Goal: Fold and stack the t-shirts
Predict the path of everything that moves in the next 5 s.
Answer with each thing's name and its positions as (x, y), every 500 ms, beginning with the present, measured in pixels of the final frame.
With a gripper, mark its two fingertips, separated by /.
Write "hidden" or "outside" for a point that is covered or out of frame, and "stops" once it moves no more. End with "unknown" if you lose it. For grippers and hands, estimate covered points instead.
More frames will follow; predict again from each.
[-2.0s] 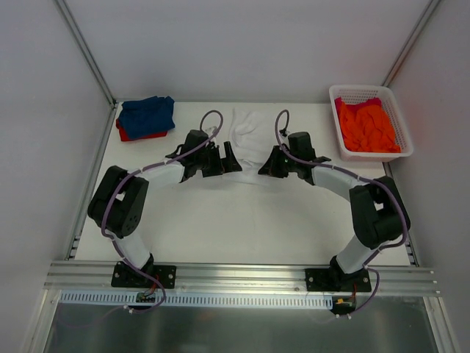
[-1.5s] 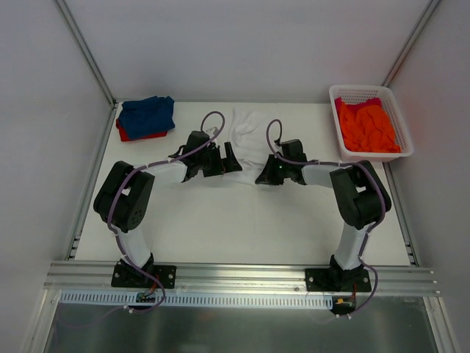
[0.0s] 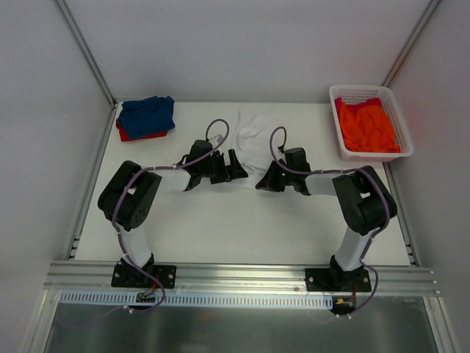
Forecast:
white t-shirt: (256, 150) (252, 165) (250, 173) (248, 176) (247, 175) (245, 175) (243, 175) stops
robot's left gripper: (231, 179)/(248, 175) (232, 201)/(250, 198) (226, 209)/(245, 206) stops
robot's right gripper: (256, 186)/(256, 186) (253, 207)/(253, 207) (258, 214)/(258, 214) (265, 210)/(265, 210) (256, 207)/(256, 207) (251, 203)/(251, 203) (249, 193)/(249, 193) (251, 189)/(251, 189) (250, 184)/(250, 184) (242, 188)/(242, 188) (241, 198)/(241, 198)

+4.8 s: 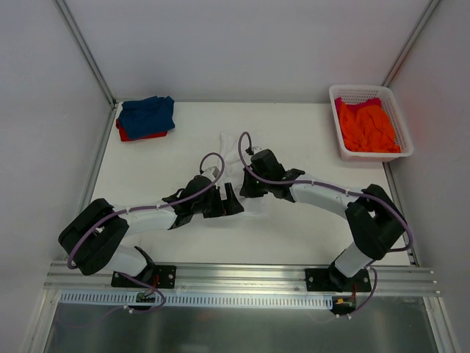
robot's left gripper: (224, 211)/(243, 208) (224, 211)/(243, 209) (224, 211)/(243, 209) (223, 212)/(242, 209) (223, 212)/(242, 209) (224, 213)/(243, 210) (226, 213)/(245, 212) (219, 211)/(240, 210) (208, 205)/(229, 203) (201, 216)/(223, 213) (206, 212)/(226, 209)
robot's right gripper: (241, 193)/(241, 193) (240, 198)/(240, 198) (240, 200)/(240, 200) (238, 197)/(238, 197) (242, 187)/(242, 187) (241, 171)/(241, 171) (249, 153)/(249, 153) (269, 149)/(270, 149) (273, 179)/(282, 181) (264, 200)/(276, 201) (262, 205)/(273, 207)

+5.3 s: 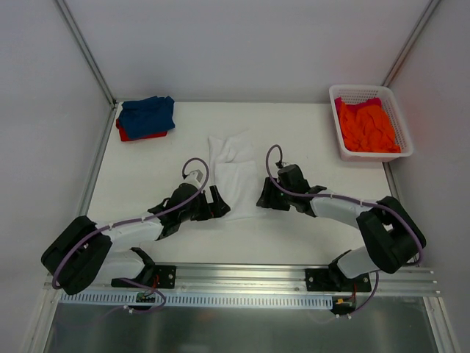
robot's left gripper: (209, 211)/(229, 208) (212, 210)/(231, 207) (220, 215)/(222, 214) (219, 218)/(219, 218) (219, 211)/(220, 211) (221, 194)/(221, 194) (217, 183)/(217, 183) (208, 175)/(209, 175) (211, 166)/(211, 165) (212, 157)/(212, 157) (202, 157)/(222, 152)
robot's right gripper: (257, 204)/(269, 205) (254, 204)/(265, 206) (257, 208)/(258, 208) (257, 209)/(257, 209) (260, 205)/(260, 205) (257, 190)/(257, 190) (253, 173)/(253, 173) (250, 162)/(250, 162) (250, 155)/(250, 155) (249, 150)/(249, 150) (246, 148)/(252, 149)

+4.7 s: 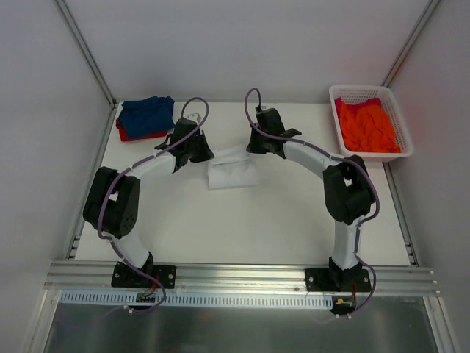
robot's left gripper: (212, 155)/(213, 155) (200, 157)/(220, 151) (194, 154)/(214, 148) (185, 169)/(206, 162) (182, 179)/(202, 172) (182, 180)/(202, 172) (182, 180)/(202, 173) (185, 180)/(205, 173) (192, 179)/(210, 172) (198, 171)/(212, 164) (205, 168)/(217, 161)
robot's right gripper: (249, 149)/(249, 149) (247, 146)/(255, 147) (264, 139)/(268, 140) (243, 149)/(243, 149) (238, 162)/(238, 162) (232, 158)/(232, 158) (239, 142)/(239, 142) (260, 151)/(262, 151) (267, 163)/(279, 165) stops

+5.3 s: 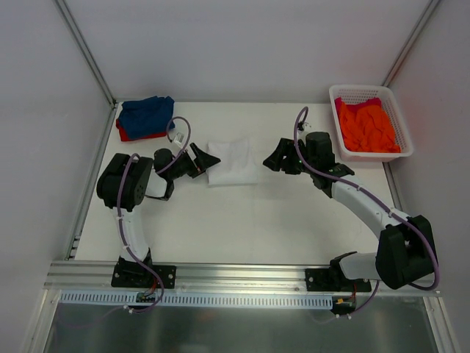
white t-shirt: (232, 163) (236, 162) (236, 162) (236, 162) (242, 165) (243, 168) (240, 156) (210, 124) (185, 107) (169, 106) (155, 106)
robot's left gripper: (210, 166)/(220, 160) (217, 167)/(226, 160) (207, 171)/(221, 163) (206, 169)/(221, 160) (220, 166)/(233, 160) (232, 174)/(233, 173) (231, 153)/(232, 153) (205, 113)/(206, 113) (180, 96)/(181, 96) (155, 88)/(156, 88) (139, 96)/(140, 96)

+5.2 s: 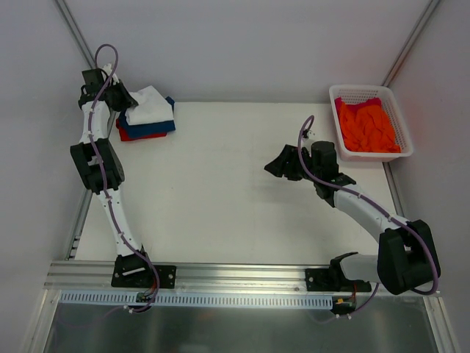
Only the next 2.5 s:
robot's left gripper: (136, 104)/(137, 103) (113, 118)/(132, 108) (110, 120)/(129, 109) (101, 92)/(124, 80) (159, 100)/(181, 93) (217, 143)/(239, 143)

